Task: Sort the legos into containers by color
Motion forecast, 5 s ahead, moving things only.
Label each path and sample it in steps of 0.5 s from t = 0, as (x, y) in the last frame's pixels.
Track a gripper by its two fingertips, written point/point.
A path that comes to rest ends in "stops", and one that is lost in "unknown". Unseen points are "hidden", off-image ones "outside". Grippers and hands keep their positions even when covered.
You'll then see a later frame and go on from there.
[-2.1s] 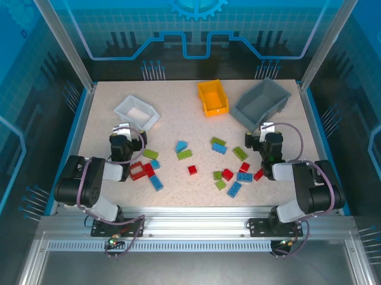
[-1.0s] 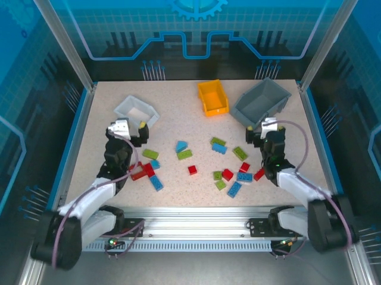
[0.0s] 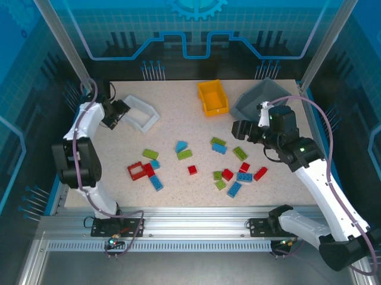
white plastic bin: (137, 114) (142, 114) (151, 113) (168, 110) (175, 111) (175, 113) (175, 114) (174, 117) (171, 124) (171, 118) (172, 118)
orange plastic bin: (213, 98) (213, 98) (213, 98) (213, 98) (212, 98) (209, 99) (207, 105) (204, 113) (200, 123) stops
robot's left gripper: (116, 123)/(126, 112) (125, 122)/(131, 116) (139, 118)/(141, 117) (157, 111)/(158, 110) (163, 112)/(165, 111) (163, 113)/(165, 113) (163, 114)/(165, 114) (162, 119)/(164, 119) (158, 126)/(160, 126) (157, 118)/(161, 117) (154, 116)/(162, 114)
robot's right gripper: (235, 126)/(252, 127) (233, 127)/(250, 129) (227, 116)/(244, 117) (217, 86)/(227, 87) (220, 96)/(225, 96) (216, 100)/(223, 99) (219, 99)/(221, 99) (216, 115)/(217, 115) (213, 124)/(214, 124) (209, 121)/(220, 120) (267, 106)/(280, 114)

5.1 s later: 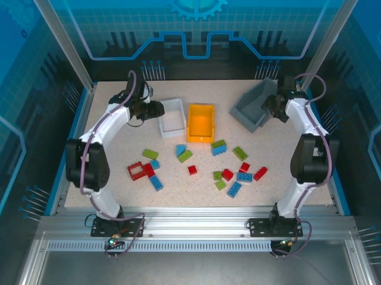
large gray bin: (261, 105) (250, 112) (239, 119) (235, 121) (235, 115) stops
long green brick: (151, 154) (151, 154) (151, 154) (151, 154) (151, 154) (151, 154) (151, 154) (151, 154) (155, 141) (163, 124) (170, 121)
robot's left gripper: (154, 115)/(162, 112) (165, 129)/(173, 127) (165, 133)/(172, 131) (165, 133)/(172, 131) (170, 135)/(177, 133) (155, 140)/(164, 137) (142, 150)/(151, 142) (145, 158)/(152, 148) (148, 155)/(151, 150) (160, 118)/(164, 115) (165, 120)/(173, 117)
robot's right gripper: (267, 108)/(279, 116) (267, 114)/(270, 115) (245, 120)/(247, 121) (249, 127)/(251, 127) (246, 117)/(253, 117) (243, 100)/(257, 100) (192, 158)/(206, 146) (182, 164)/(197, 152) (183, 162)/(197, 151) (193, 142)/(210, 135) (220, 132)/(238, 134)

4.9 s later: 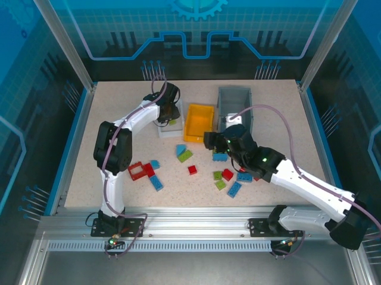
long red brick: (260, 173) (260, 173) (260, 173) (258, 170) (246, 153) (234, 136) (227, 126) stops
robot's left gripper: (166, 118)/(173, 115) (164, 116)/(174, 113) (196, 143)/(208, 145) (197, 152)/(208, 154) (193, 141)/(205, 143) (190, 140)/(203, 141) (173, 146)/(189, 145) (172, 149)/(187, 148) (176, 149)/(185, 148) (178, 138)/(185, 138) (192, 123)/(200, 123)
robot's right gripper: (208, 132)/(227, 131) (262, 154)/(278, 165) (260, 168)/(271, 178) (260, 169)/(262, 171) (241, 127)/(243, 127) (231, 119)/(238, 120) (224, 112)/(239, 112) (204, 158)/(219, 151) (203, 156)/(217, 150) (207, 151)/(222, 146) (212, 142)/(229, 140)

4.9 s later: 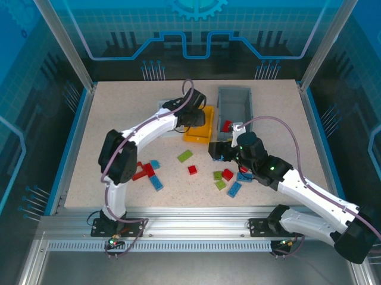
short red brick: (227, 175) (227, 175) (227, 175) (227, 175) (227, 175) (229, 174) hidden (236, 125) hidden (237, 127) (237, 127)
robot's left gripper: (193, 120)/(200, 120) (192, 125)/(203, 125) (175, 122)/(186, 120) (160, 156)/(170, 153) (168, 158)/(177, 155) (169, 157)/(178, 154) (173, 152)/(182, 149) (190, 141)/(199, 139) (189, 148)/(200, 147) (177, 149)/(190, 154) (178, 155)/(189, 160)
robot's right gripper: (211, 143)/(227, 141) (221, 142)/(237, 142) (205, 155)/(219, 150) (213, 163)/(228, 160) (222, 175)/(234, 170) (224, 173)/(232, 170) (229, 149)/(235, 148) (233, 122)/(238, 122) (231, 117)/(243, 117) (218, 151)/(232, 148) (216, 162)/(229, 158)

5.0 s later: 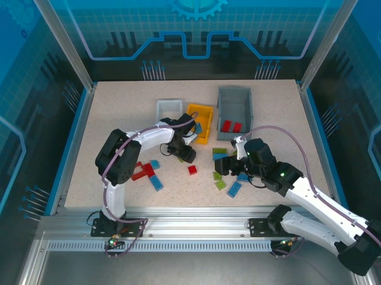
long green brick: (185, 156) (183, 159) hidden hidden (175, 125) hidden (175, 125) stops
long blue brick: (235, 189) (235, 189) (235, 189) (235, 189) (235, 189) (235, 189) (235, 189) (225, 173) (199, 137) (193, 128) (193, 129)
robot's left gripper: (179, 155)/(189, 160) (180, 158)/(186, 161) (167, 138)/(173, 139) (166, 124)/(172, 123) (164, 122)/(175, 120) (186, 143)/(198, 143) (191, 167)/(202, 171) (183, 159)/(194, 162) (169, 150)/(182, 151) stops
robot's right gripper: (216, 162)/(228, 158) (215, 161)/(228, 158) (204, 155)/(216, 151) (189, 142)/(202, 137) (206, 149)/(220, 147) (235, 174)/(250, 178) (230, 184)/(241, 191) (229, 177)/(234, 179) (192, 130)/(197, 130) (187, 126)/(197, 126) (192, 116)/(203, 116)

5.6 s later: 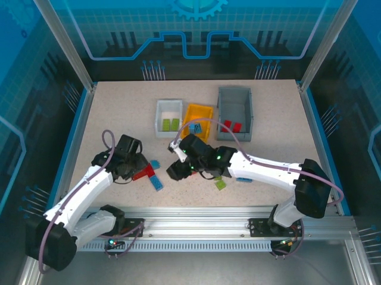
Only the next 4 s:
red window frame brick: (137, 171) (137, 171) (137, 171) (137, 171) (135, 169) (166, 131) (195, 101) (209, 104) (223, 106)
robot's left gripper: (132, 170)/(142, 163) (126, 178)/(134, 171) (113, 179)/(119, 170) (110, 176)/(117, 168) (110, 176)/(117, 168) (115, 168)/(122, 160) (164, 132)/(173, 129) (213, 116)/(223, 116) (219, 116)/(230, 117)
robot's right gripper: (170, 170)/(179, 162) (159, 172)/(168, 165) (137, 165)/(145, 159) (139, 167)/(144, 163) (138, 164)/(140, 163) (141, 145)/(142, 144) (217, 95)/(218, 95) (235, 96)/(236, 96) (233, 101)/(238, 102)

